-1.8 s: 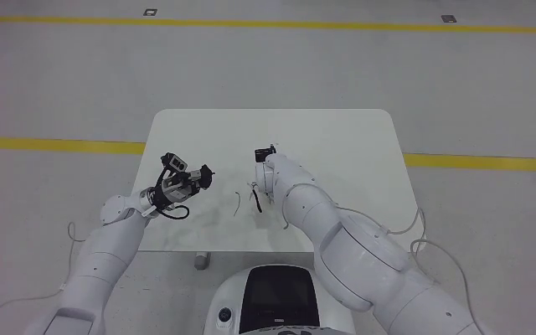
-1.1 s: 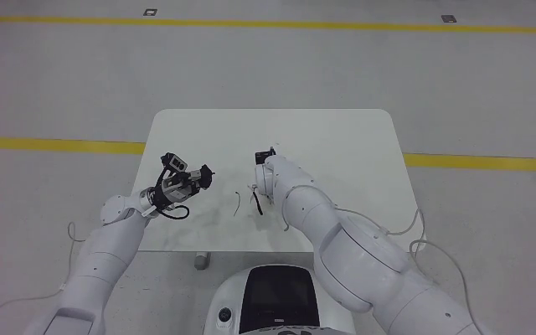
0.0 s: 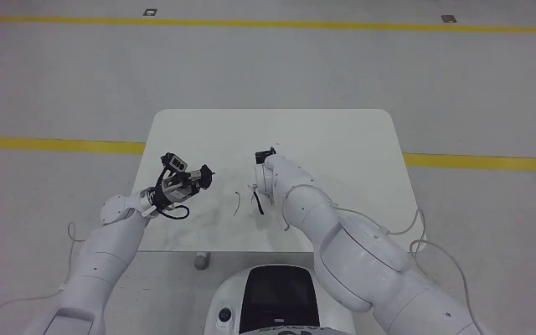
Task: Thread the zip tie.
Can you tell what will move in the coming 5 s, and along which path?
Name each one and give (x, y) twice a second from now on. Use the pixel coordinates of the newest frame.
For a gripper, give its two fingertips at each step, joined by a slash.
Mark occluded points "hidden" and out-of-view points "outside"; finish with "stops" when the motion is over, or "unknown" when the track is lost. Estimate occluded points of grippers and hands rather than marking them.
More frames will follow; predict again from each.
black zip tie: hidden hidden hidden hidden hidden hidden hidden (251, 148) (248, 152) (245, 157) (242, 161)
robot's right gripper: (274, 192)/(274, 192) (272, 188)/(273, 188) (269, 182)/(269, 182) (273, 179)/(273, 179) (271, 169)/(271, 169) (268, 160)/(268, 160) (263, 152)/(263, 152) (258, 148)/(259, 148) (246, 155)/(247, 155) (245, 157)/(245, 157) (242, 167)/(242, 167)

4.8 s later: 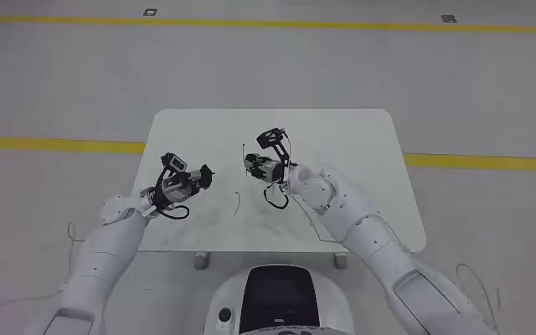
black zip tie: (244, 159) (239, 166) (238, 161) (235, 157) (225, 156) stops
black zip tie: (206, 175) (206, 175) (206, 175) (206, 175) (207, 175) (212, 175) (216, 175) stops
robot's right gripper: (244, 161)/(244, 161) (239, 169)/(239, 169) (243, 159)/(243, 159) (231, 162)/(232, 162) (224, 158)/(225, 158) stops

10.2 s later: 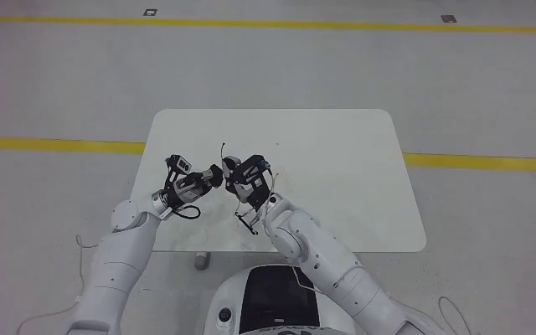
black zip tie: (217, 174) (217, 174) (217, 174) (217, 174) (217, 174) (217, 174) (217, 174) (217, 174) (217, 174) (212, 170) (207, 166)
robot's left gripper: (222, 170)/(221, 170) (222, 170)/(221, 170) (222, 170)/(221, 170) (222, 170)/(221, 170) (222, 170)/(221, 170) (222, 170)/(221, 170) (222, 170)/(221, 170) (222, 170)/(221, 170) (222, 170)/(221, 170) (207, 166)/(206, 166) (208, 163)/(208, 162)
robot's right gripper: (222, 160)/(222, 160) (224, 160)/(224, 160) (223, 163)/(223, 163) (221, 163)/(226, 160) (211, 166)/(233, 152) (222, 159)/(222, 158) (222, 160)/(224, 159) (216, 183)/(254, 154) (216, 185)/(256, 154) (217, 192)/(258, 155) (216, 190)/(257, 153)

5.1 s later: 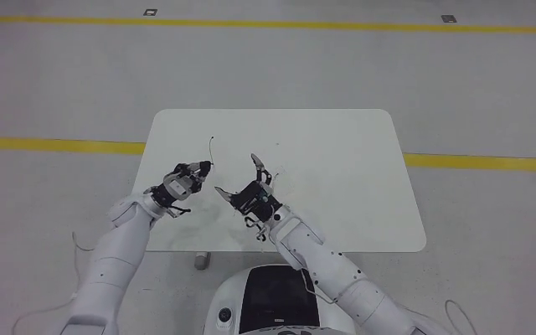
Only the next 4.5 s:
robot's right gripper: (213, 190)/(255, 153) (212, 187)/(254, 152) (208, 187)/(248, 153) (214, 174)/(230, 160) (212, 171)/(224, 161) (216, 166)/(225, 158) (218, 163)/(218, 162) (220, 163)/(220, 162) (226, 161)/(226, 160) (229, 159)/(230, 159)

